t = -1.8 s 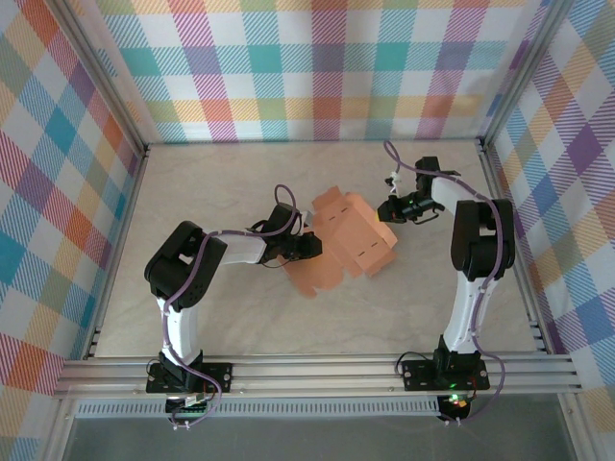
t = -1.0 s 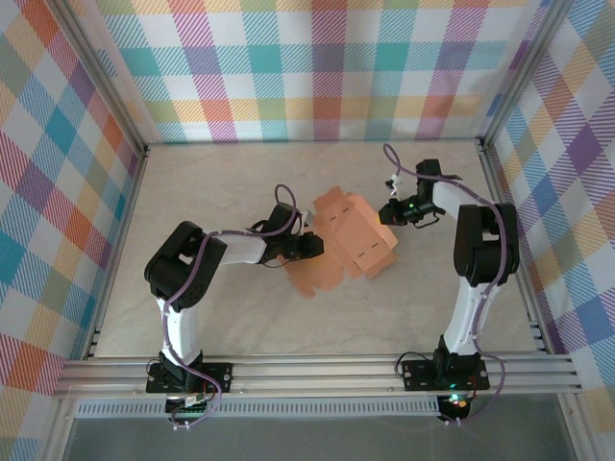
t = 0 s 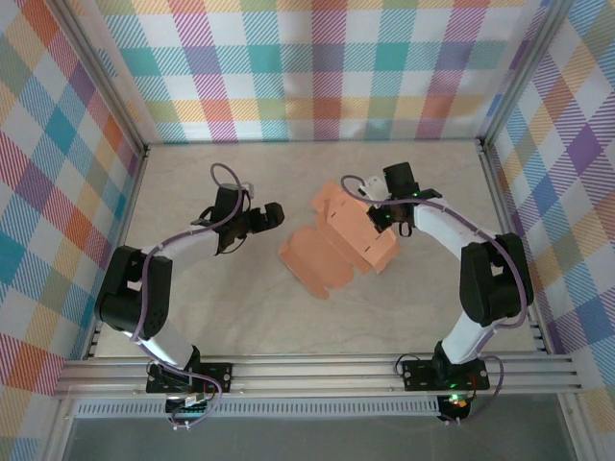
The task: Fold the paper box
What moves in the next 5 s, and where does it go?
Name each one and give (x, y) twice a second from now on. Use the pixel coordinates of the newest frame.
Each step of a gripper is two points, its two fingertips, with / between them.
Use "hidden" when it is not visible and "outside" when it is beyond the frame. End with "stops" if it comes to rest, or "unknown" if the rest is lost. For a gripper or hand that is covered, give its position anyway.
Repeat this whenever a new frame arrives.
salmon pink paper box: (340, 239) (333, 248) (326, 254) (325, 250) (323, 246) stops
robot's left gripper: (251, 221)/(278, 213) (241, 212)/(266, 200) (244, 213)/(268, 201) (248, 214)/(271, 202) (254, 212)/(273, 201) (260, 205)/(275, 196) (275, 208)/(285, 202) (285, 217)/(293, 214) (292, 216)/(300, 215) (293, 218)/(301, 219) (297, 219)/(305, 221)
robot's right gripper: (373, 214)/(373, 214) (358, 224)/(358, 224) (346, 219)/(346, 219) (335, 219)/(335, 219) stops

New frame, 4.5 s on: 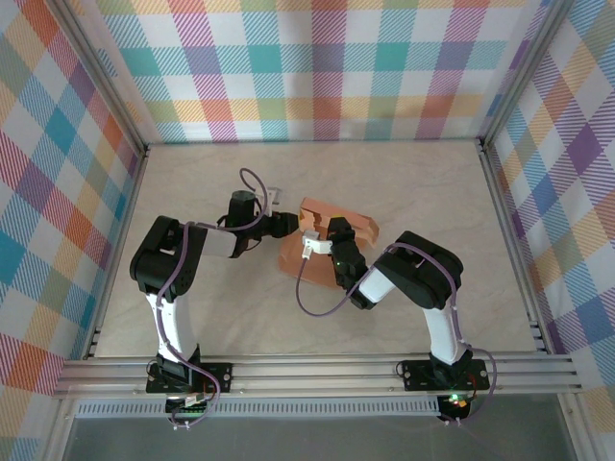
salmon pink paper box: (328, 245) (327, 245) (327, 244) (327, 244) (329, 241) (331, 240) (331, 240) (332, 240) (331, 250) (336, 255) (336, 255)
robot's left gripper: (293, 218)/(301, 219) (297, 218)/(305, 221) (300, 214)/(307, 216) (302, 215)/(308, 215) (307, 215)/(310, 215) (308, 215)/(309, 215) (309, 216)/(309, 216) (309, 216)/(309, 216) (311, 223)/(312, 223) (320, 226)/(320, 226) (319, 225)/(320, 226)
robot's right gripper: (335, 216)/(335, 216) (335, 216)/(335, 216) (336, 215)/(336, 215) (336, 216)/(336, 216) (337, 216)/(337, 216) (336, 217)/(337, 215) (332, 226)/(337, 214) (333, 217)/(354, 196) (338, 181)/(359, 180) (326, 202)/(339, 208) (325, 210)/(333, 214)

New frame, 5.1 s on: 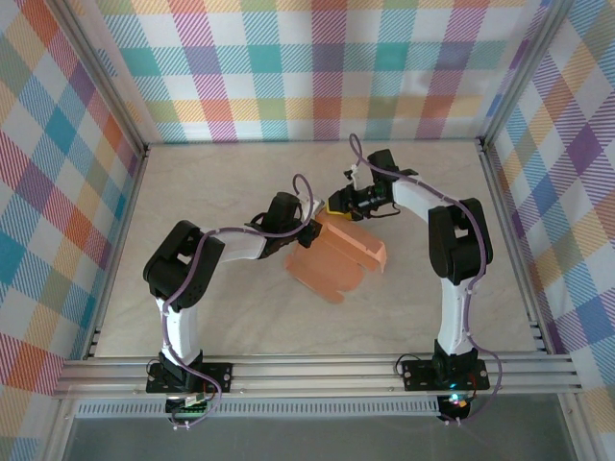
salmon pink paper box: (335, 255) (334, 256) (332, 257) (332, 257) (335, 256) (331, 254) (328, 255) (328, 266) (332, 253) (337, 235) (343, 215)
robot's left gripper: (318, 225)/(320, 226) (312, 230)/(317, 233) (314, 227)/(321, 231) (321, 229)/(322, 229) (321, 230)/(322, 230) (318, 227)/(319, 228) (317, 228)/(317, 229) (311, 237)/(312, 237) (310, 235)/(311, 236) (312, 223)/(312, 223) (323, 209)/(324, 208)
robot's right gripper: (326, 212)/(333, 216) (325, 211)/(331, 215) (323, 212)/(330, 216) (324, 212)/(330, 217) (324, 213)/(329, 218) (321, 210)/(325, 215) (320, 209)/(327, 218) (320, 219)/(328, 228) (335, 200)/(347, 210) (400, 190)/(413, 202) (395, 211)/(403, 225)

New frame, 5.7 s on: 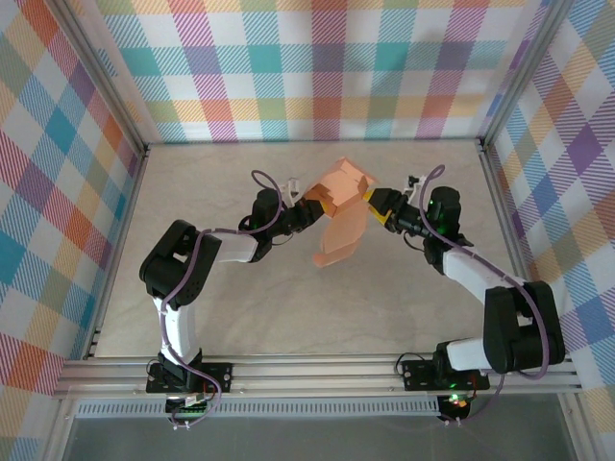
salmon pink paper box: (342, 208) (344, 210) (343, 212) (343, 215) (342, 216) (340, 212) (334, 216) (330, 215) stops
robot's left gripper: (325, 207)/(325, 207) (325, 210)/(325, 210) (325, 211)/(325, 211) (324, 212)/(325, 212) (324, 212)/(324, 212) (318, 209)/(318, 209) (303, 210)/(304, 210) (300, 205)/(300, 205) stops
robot's right gripper: (365, 195)/(370, 206) (364, 190)/(366, 199) (365, 193)/(367, 198) (365, 200)/(365, 200) (364, 200)/(364, 200) (372, 187)/(379, 197) (328, 164)/(348, 166) (310, 168)/(329, 166) (312, 179)/(326, 178) (319, 178)/(322, 178) (318, 178)/(322, 179)

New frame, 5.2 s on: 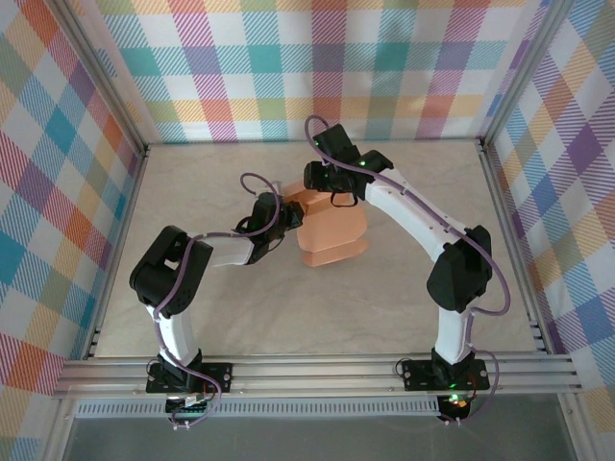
salmon pink paper box: (329, 219) (331, 219) (334, 210) (332, 217) (332, 220) (329, 231) (323, 241) (324, 239) stops
robot's left gripper: (299, 208)/(300, 208) (301, 215)/(302, 215) (306, 208)/(307, 208) (305, 210)/(306, 210) (304, 215)/(305, 215) (299, 235)/(299, 234) (294, 242)/(294, 242) (297, 239)/(298, 238) stops
robot's right gripper: (311, 178)/(327, 179) (351, 159)/(371, 164) (367, 170)/(373, 176) (352, 177)/(356, 180) (338, 184)/(344, 185) (337, 208)/(344, 206) (335, 218)/(342, 215) (341, 204)/(354, 200) (342, 209)/(350, 207) (336, 213)/(344, 209) (339, 212)/(342, 209)

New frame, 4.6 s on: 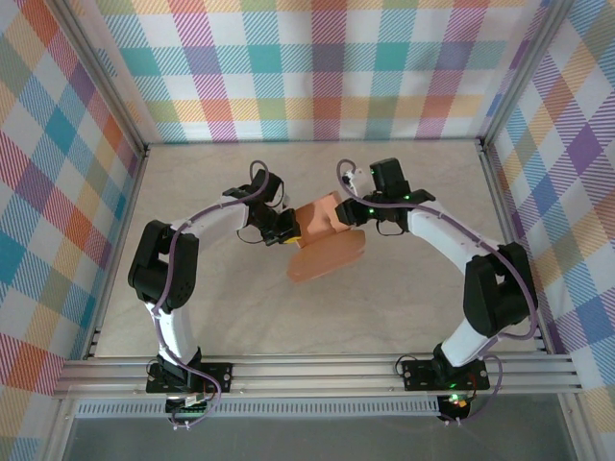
salmon pink paper box: (326, 237) (328, 235) (324, 238) (321, 241) (319, 249) stops
robot's left gripper: (298, 238)/(299, 237) (298, 238)/(298, 238) (295, 240)/(296, 239) (292, 243)/(292, 242) (287, 258)/(288, 257) (287, 263)/(287, 262) (288, 264)/(288, 264) (289, 264)/(290, 263) (290, 263)/(291, 262) (293, 256)/(294, 256) (292, 246)/(293, 246)
robot's right gripper: (336, 213)/(343, 209) (340, 211)/(342, 209) (337, 209)/(338, 209) (335, 213)/(335, 213) (333, 233)/(334, 232) (330, 239)/(334, 237) (329, 240)/(333, 238) (332, 237)/(335, 235) (329, 239)/(338, 233) (332, 220)/(355, 211) (341, 210)/(363, 208)

